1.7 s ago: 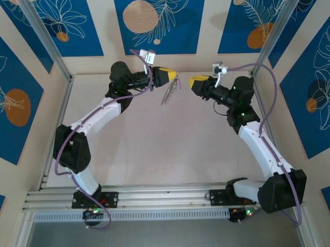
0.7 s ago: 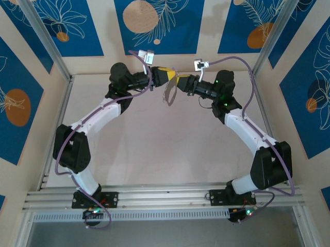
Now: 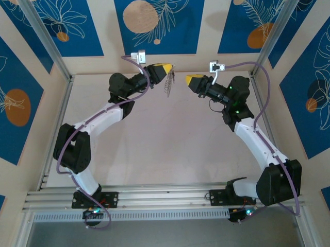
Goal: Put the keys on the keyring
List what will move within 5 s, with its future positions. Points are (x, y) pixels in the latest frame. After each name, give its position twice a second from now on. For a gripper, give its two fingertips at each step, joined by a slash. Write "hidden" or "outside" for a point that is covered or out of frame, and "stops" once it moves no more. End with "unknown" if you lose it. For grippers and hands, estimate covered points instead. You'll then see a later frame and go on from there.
metal keyring holder plate: (169, 83) (172, 80) (168, 75) (170, 79) (172, 81) (173, 80) (174, 80) (173, 81) (173, 81) (173, 80) (184, 81)
key with purple tag: (173, 77) (174, 71) (174, 65) (175, 66) (177, 69) (178, 69) (177, 70) (178, 70) (178, 71) (178, 71) (183, 73)
robot's left gripper: (171, 65)/(171, 65) (171, 60)/(171, 60) (172, 60)/(172, 60) (172, 61)/(172, 61) (172, 60)/(172, 60) (174, 61)/(174, 61) (174, 61)/(174, 61) (174, 61)/(174, 61) (175, 60)/(175, 60) (175, 60)/(175, 60) (167, 57)/(168, 62)
robot's right gripper: (186, 77)/(187, 76) (185, 70)/(187, 69) (171, 70)/(172, 69) (176, 75)/(178, 74) (184, 72)/(187, 70) (181, 63)/(184, 60) (178, 61)/(181, 59) (177, 61)/(179, 59) (176, 60)/(177, 59) (177, 60)/(177, 60) (184, 63)/(184, 63)

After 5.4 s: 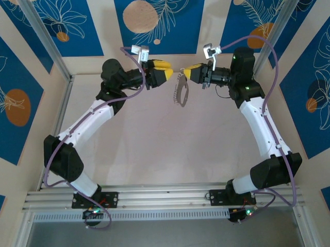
metal keyring holder plate: (181, 91) (181, 93) (181, 95) (182, 95) (183, 95) (178, 100) (181, 96) (181, 93) (179, 92) (177, 92) (181, 93)
key with purple tag: (182, 75) (181, 79) (180, 82) (181, 84) (182, 85) (181, 87) (181, 86) (184, 86) (183, 85) (183, 83) (184, 80)
robot's left gripper: (170, 65)/(172, 70) (175, 72)/(175, 76) (177, 74)/(177, 78) (179, 76)/(179, 79) (181, 79)/(181, 80) (181, 77)/(181, 81) (181, 78)/(181, 79) (180, 78)/(180, 79) (180, 75)/(180, 75) stops
robot's right gripper: (184, 71)/(185, 71) (183, 76)/(183, 76) (182, 78)/(182, 77) (181, 78)/(182, 78) (181, 78)/(181, 78) (181, 79)/(181, 79) (181, 79)/(181, 79) (186, 80)/(189, 77) (186, 88)/(190, 85) (181, 89)/(187, 83) (181, 83)/(183, 80)

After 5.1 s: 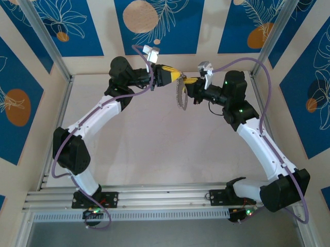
metal keyring holder plate: (182, 93) (183, 92) (181, 92) (183, 91) (183, 91) (181, 91) (178, 91) (173, 91) (169, 91) (168, 98) (166, 107)
key with purple tag: (184, 79) (186, 78) (186, 74) (186, 73) (186, 73) (185, 72) (182, 74) (179, 77) (176, 80) (174, 96) (173, 114)
robot's left gripper: (180, 74)/(180, 74) (180, 74)/(180, 74) (180, 74)/(180, 74) (180, 74)/(180, 74) (180, 74)/(180, 74) (180, 74)/(180, 74) (180, 73)/(180, 76) (176, 78)/(177, 81) (162, 80)/(163, 84) (155, 84)/(157, 89) (155, 86)/(157, 90)
robot's right gripper: (182, 83)/(182, 82) (185, 82)/(185, 82) (185, 79)/(185, 78) (183, 77)/(184, 77) (187, 77)/(187, 77) (184, 76)/(184, 76) (188, 74)/(188, 73) (188, 75)/(189, 75) (179, 82)/(179, 82) (166, 93)/(167, 93) (167, 115)/(168, 115)

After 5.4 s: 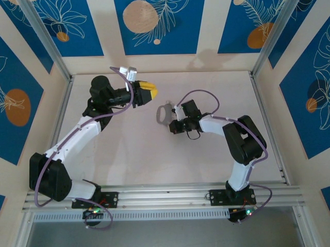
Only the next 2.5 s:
robot's left gripper: (155, 87)/(157, 91) (155, 87)/(157, 91) (147, 88)/(153, 94) (112, 99)/(131, 106) (102, 120)/(121, 124) (101, 121)/(118, 124)
robot's right gripper: (170, 128)/(170, 128) (171, 137)/(176, 137) (187, 122)/(202, 120) (215, 107)/(232, 112) (217, 114)/(234, 119) (207, 117)/(223, 116)

